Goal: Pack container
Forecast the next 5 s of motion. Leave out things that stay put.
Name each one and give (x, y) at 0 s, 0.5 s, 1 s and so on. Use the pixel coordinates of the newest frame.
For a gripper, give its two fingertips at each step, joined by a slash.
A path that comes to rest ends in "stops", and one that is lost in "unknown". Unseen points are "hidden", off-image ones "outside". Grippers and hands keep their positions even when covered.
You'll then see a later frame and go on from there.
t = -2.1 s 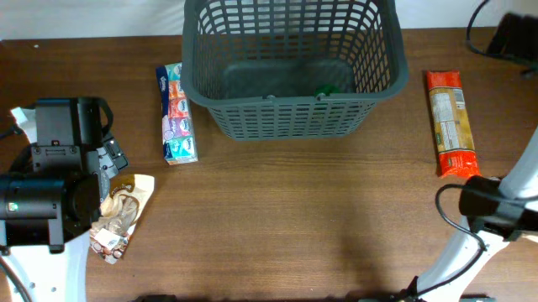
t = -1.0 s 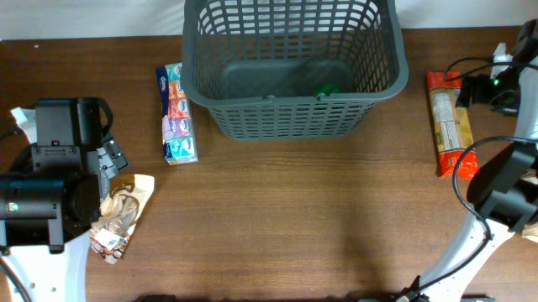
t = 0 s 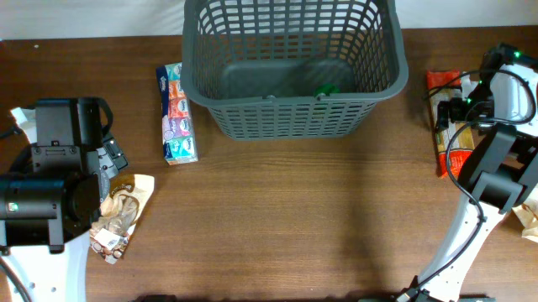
orange spaghetti packet: (451, 124) (457, 112) (463, 101) (469, 89) (459, 25) (372, 4) (315, 26) (315, 44) (315, 52) (310, 66) (308, 74)
robot's right gripper: (438, 130)/(476, 132) (435, 134)/(472, 137) (454, 132)/(456, 132) (465, 94)/(467, 95) outside outside (307, 23)/(309, 22) (317, 56)/(319, 55) (315, 66)/(332, 60) (317, 45)/(342, 37) (427, 12)/(495, 14)

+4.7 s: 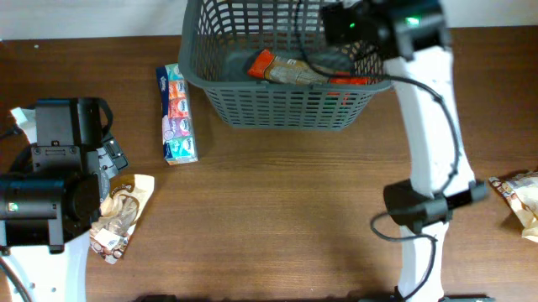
robot's right gripper: (333, 20)/(373, 8) (503, 21)/outside outside (504, 152)/(536, 188) (512, 172)/(530, 214) outside (535, 169)/outside (510, 156)/outside (513, 172)/outside (533, 194)/outside (514, 217)/outside

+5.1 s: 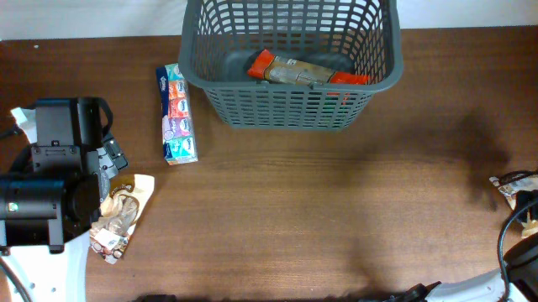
beige snack pouch: (525, 204) (526, 203) (526, 202) (529, 193) (534, 113) (462, 27) (361, 11) (304, 61) (300, 67) stops
robot's right gripper: (519, 217)/outside (517, 218)/outside (508, 214)/outside (529, 212)/(529, 212) outside outside outside (317, 30)/(326, 28) (317, 27)/(327, 25) outside outside

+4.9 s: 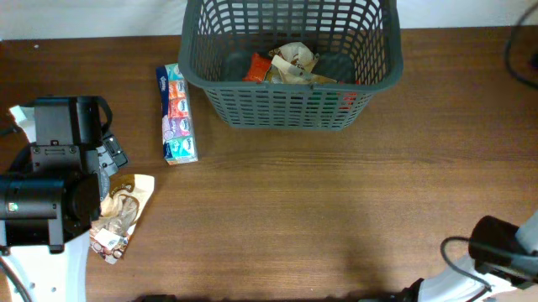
colourful tissue multipack: (177, 113) (177, 113) (177, 113) (177, 113) (177, 113) (177, 113) (177, 113) (177, 113) (174, 112) (135, 93) (87, 45)
robot's left gripper: (40, 177)/(98, 147) (72, 176)/(126, 149) (126, 142)/(176, 139) (130, 125)/(174, 119) (137, 125)/(177, 115) (151, 137)/(188, 129) (160, 133)/(197, 128) (164, 143)/(200, 138) (180, 138)/(183, 138) (136, 124)/(141, 121) (76, 48)/(84, 45)

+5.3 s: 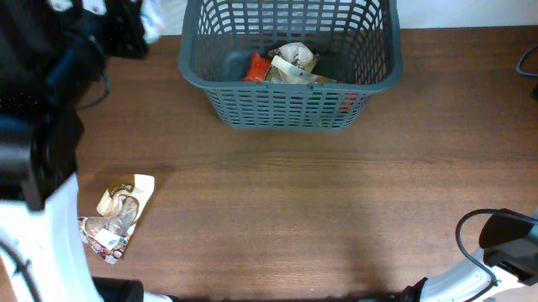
colourful tissue multipack: (145, 4) (231, 9) (257, 24) (261, 39) (264, 53) (266, 64) stops
robot's left gripper: outside (234, 5)/(242, 9) (254, 30)/(260, 33) (257, 50)/(263, 52) (250, 59)/(270, 66) (244, 50)/(268, 59) (128, 27)/(179, 33) (78, 55)/(129, 44) (83, 171)/(136, 155) (48, 222)/(96, 192) (57, 214)/(104, 190)

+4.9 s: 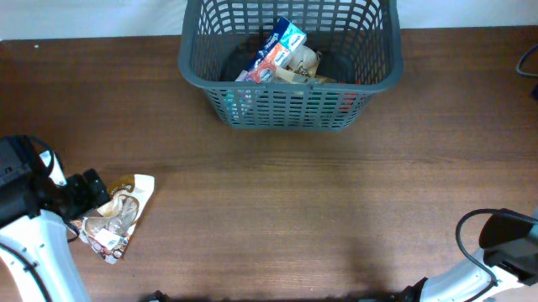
robot's left gripper: (55, 220)/(102, 194) (80, 199)/(122, 188) (88, 191)/(131, 190) (82, 211)/(126, 213) (90, 215)/(132, 228) (94, 209)/(135, 221) (79, 209)/(123, 215) (91, 210)/(131, 214) (100, 217)/(139, 222) stops

